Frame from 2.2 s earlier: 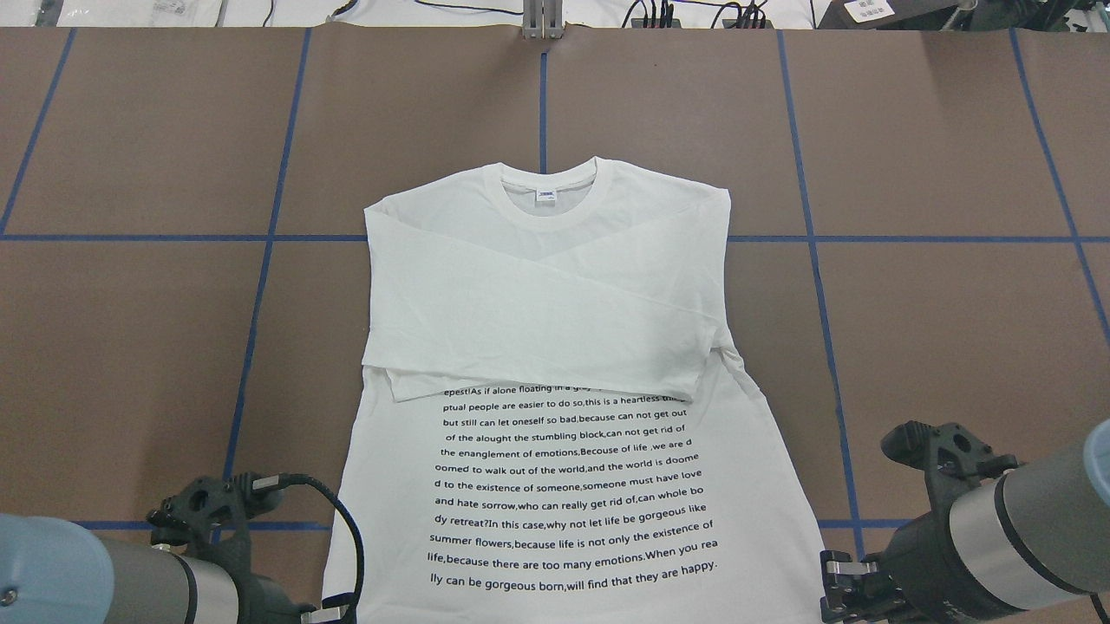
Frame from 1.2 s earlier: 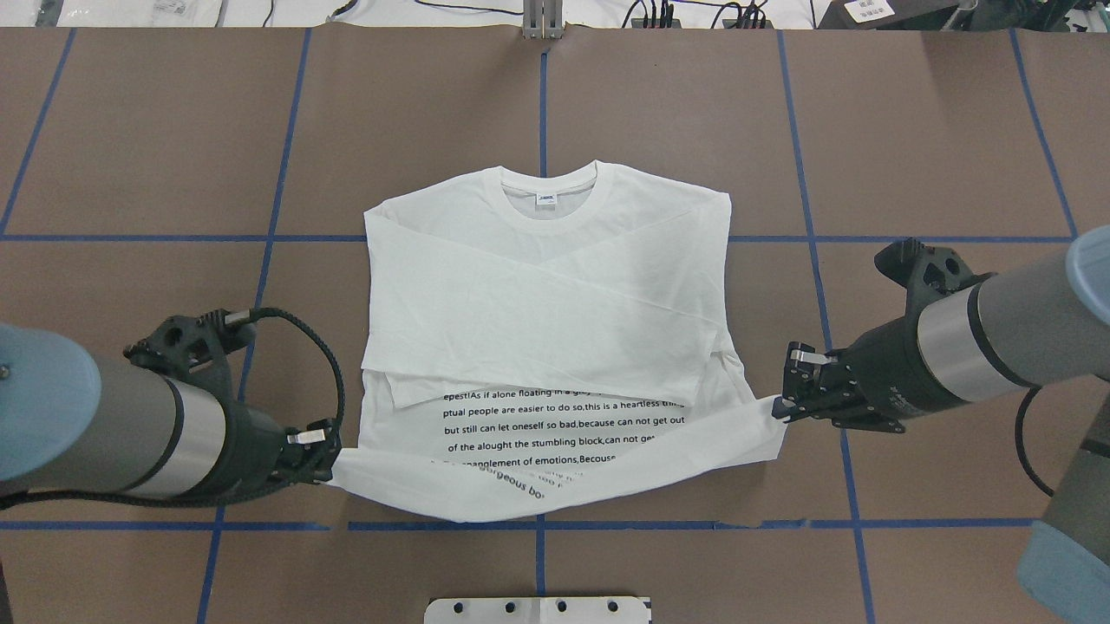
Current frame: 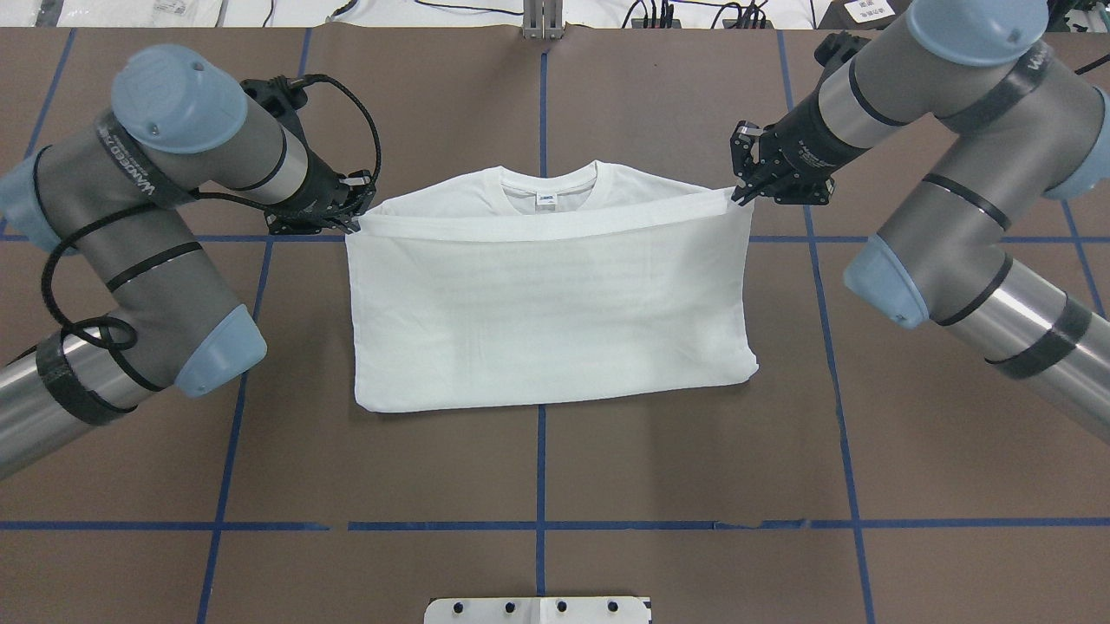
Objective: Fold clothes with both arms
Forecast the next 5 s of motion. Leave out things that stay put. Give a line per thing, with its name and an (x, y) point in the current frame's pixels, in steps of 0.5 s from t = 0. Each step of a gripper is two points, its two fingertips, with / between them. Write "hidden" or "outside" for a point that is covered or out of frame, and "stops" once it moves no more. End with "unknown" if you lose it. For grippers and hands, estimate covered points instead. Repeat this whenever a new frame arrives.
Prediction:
robot's left gripper: (351, 227)/(354, 226) (356, 216)/(359, 215) (361, 201)/(363, 200) (366, 198)/(368, 197) (367, 198)/(371, 196) (353, 199)/(381, 188) (342, 197)/(389, 178) (336, 192)/(395, 167) stops
robot's right gripper: (736, 198)/(739, 200) (716, 169)/(718, 170) (704, 159)/(706, 161) (698, 160)/(700, 161) (695, 164)/(698, 165) (686, 162)/(711, 175) (697, 180)/(754, 207) (719, 279)/(779, 303) (712, 327)/(768, 345) (711, 348)/(750, 360) (715, 353)/(742, 361)

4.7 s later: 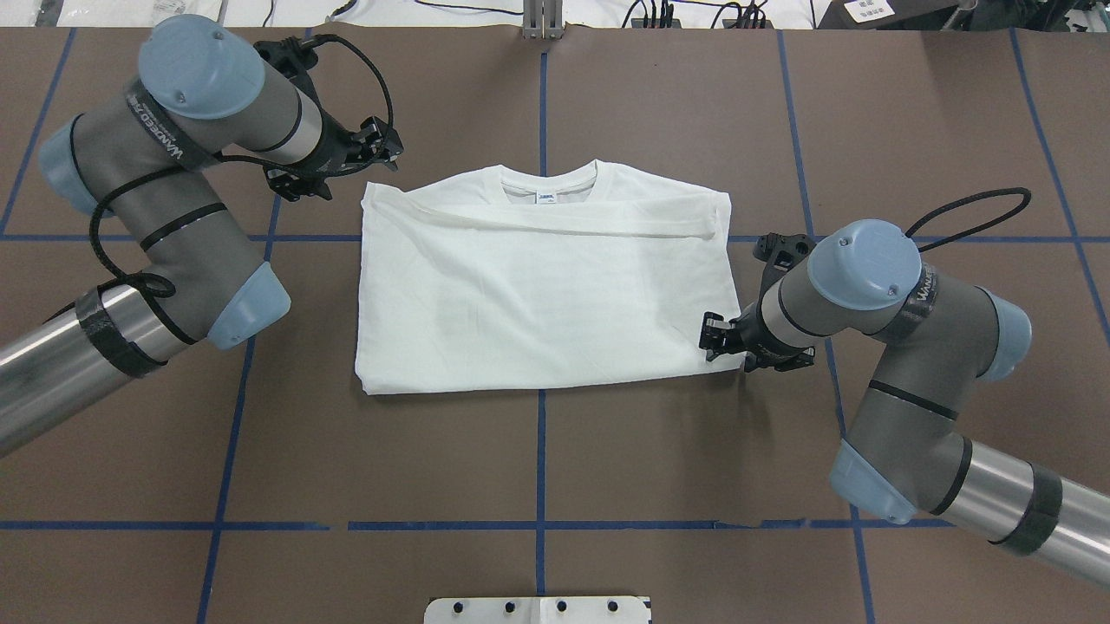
white t-shirt: (550, 283) (586, 300) (622, 317) (663, 356) (710, 415) (742, 458) stops
robot's left gripper: (332, 192)/(392, 166) (334, 192)/(394, 167) (336, 190)/(396, 164) (337, 187)/(397, 160) (335, 187)/(395, 160) (337, 191)/(398, 165) (384, 254)/(444, 228) (458, 385)/(519, 355) (488, 466)/(548, 435) (495, 458)/(553, 429) (502, 456)/(553, 430)
robot's right gripper: (708, 352)/(747, 364) (739, 351)/(740, 352) (800, 370)/(800, 370) (866, 478)/(866, 478) outside outside (771, 504)/(845, 521) (767, 325)/(833, 355) (770, 287)/(834, 320) (773, 279)/(837, 313) (777, 273)/(840, 308)

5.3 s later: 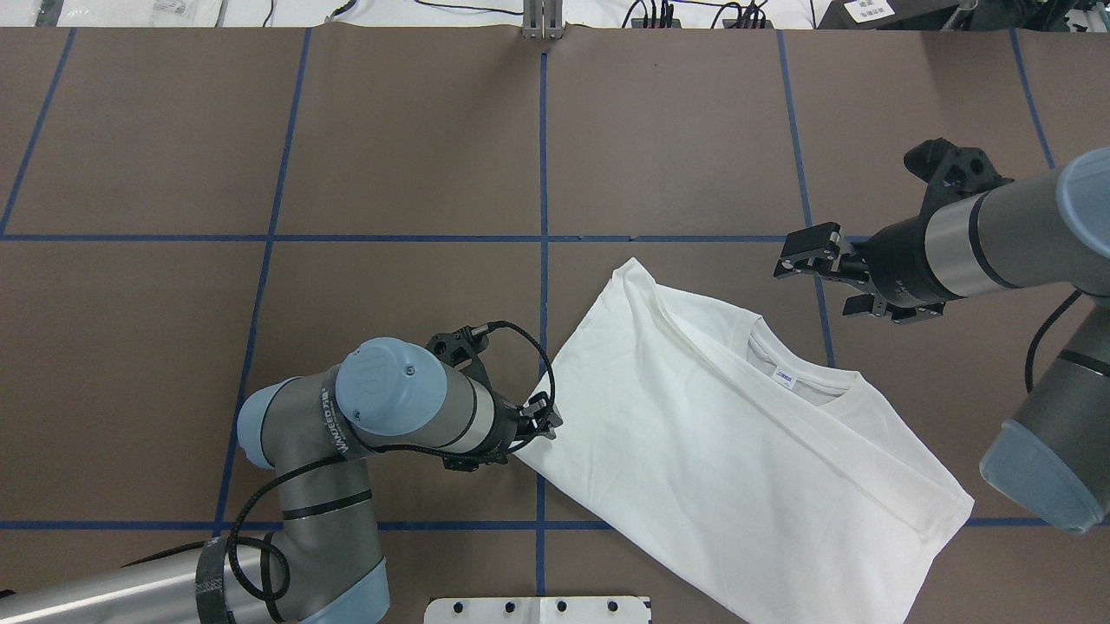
white t-shirt: (742, 458) (742, 458) (723, 444) (693, 422) (638, 379) (583, 337) (550, 301) (546, 284) stops
robot's left gripper: (507, 455)/(551, 432) (521, 450)/(549, 436) (531, 425)/(531, 424) (491, 341)/(491, 341) (433, 261)/(434, 261) (408, 206)/(409, 206) (437, 146)/(438, 146) (450, 121)/(451, 121) (400, 93)/(449, 83) (355, 105)/(411, 95) (321, 148)/(377, 139)
robot's right gripper: (778, 271)/(841, 306) (781, 268)/(845, 303) (789, 258)/(851, 294) (779, 246)/(841, 283) (757, 232)/(819, 269) (752, 234)/(814, 270) (750, 237)/(812, 273) (749, 239)/(811, 274) (729, 238)/(791, 268) (690, 240)/(758, 263) (649, 227)/(716, 240)

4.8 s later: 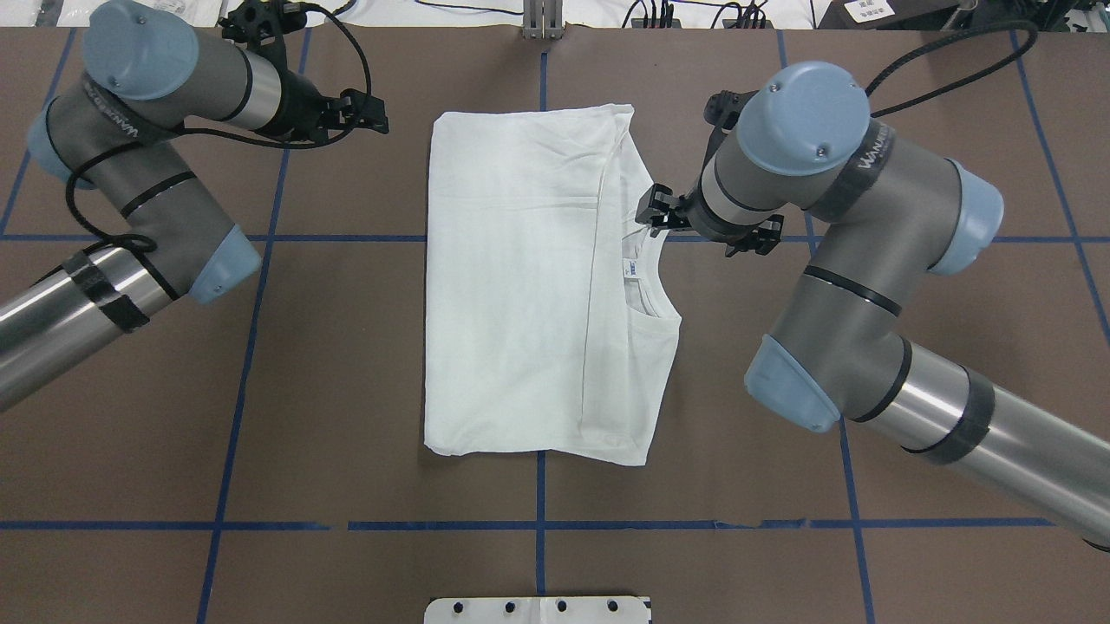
robot's left gripper: (330, 138)/(385, 129) (313, 157)/(369, 148) (311, 164)/(367, 155) (311, 167)/(367, 158) (309, 170)/(364, 161) stops
robot's right gripper: (657, 231)/(725, 248) (625, 213)/(690, 222) (597, 221)/(660, 227) (591, 220)/(652, 221) (590, 209)/(649, 205) (588, 205)/(647, 200) (590, 209)/(647, 203) (600, 212)/(657, 204) (630, 200)/(687, 189) (661, 203)/(719, 191) (654, 205)/(715, 194)

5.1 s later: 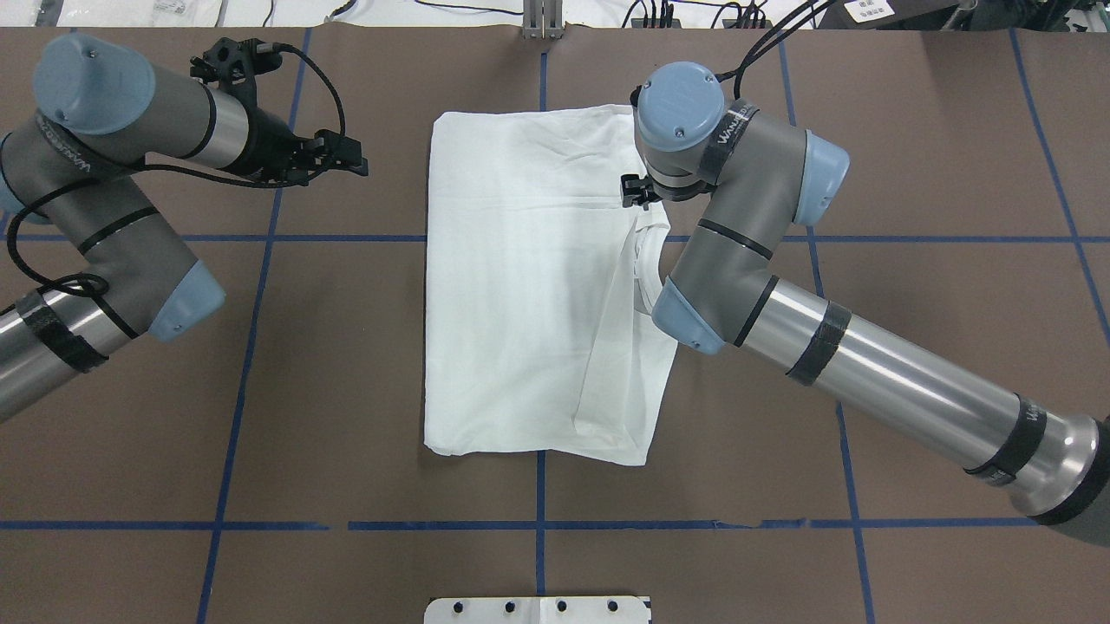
robot's right gripper: (647, 204)/(708, 193) (605, 227)/(666, 217) (596, 252)/(656, 242) (606, 260)/(666, 249) (632, 271)/(693, 261) (657, 283)/(720, 272) (654, 290)/(717, 278) (618, 292)/(681, 280) (608, 307)/(669, 293) (612, 316)/(673, 302) (635, 317)/(696, 302)

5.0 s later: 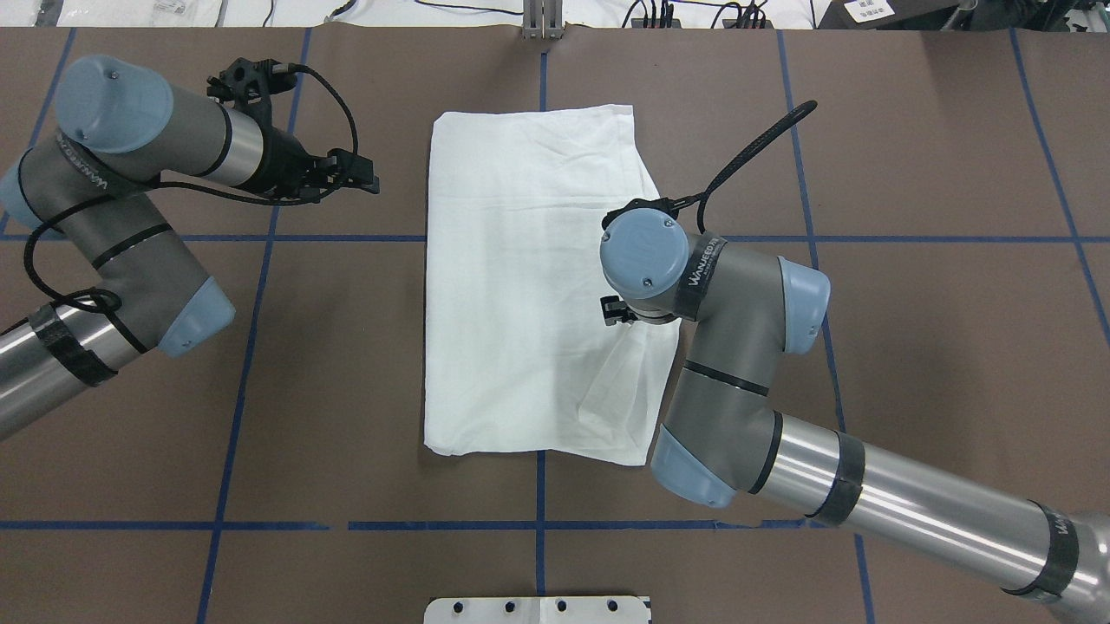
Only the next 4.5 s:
robot's left gripper: (323, 196)/(377, 188) (326, 199)/(381, 191) (328, 198)/(382, 190) (335, 209)/(389, 197) (364, 324)/(419, 300) (405, 438)/(462, 406) (420, 457)/(474, 426) (419, 453)/(471, 423) (425, 447)/(471, 421) (431, 440)/(472, 417)
robot's right gripper: (634, 316)/(695, 302) (674, 322)/(737, 307) (691, 328)/(756, 313) (676, 330)/(744, 317) (663, 340)/(736, 336) (656, 343)/(732, 344) stops

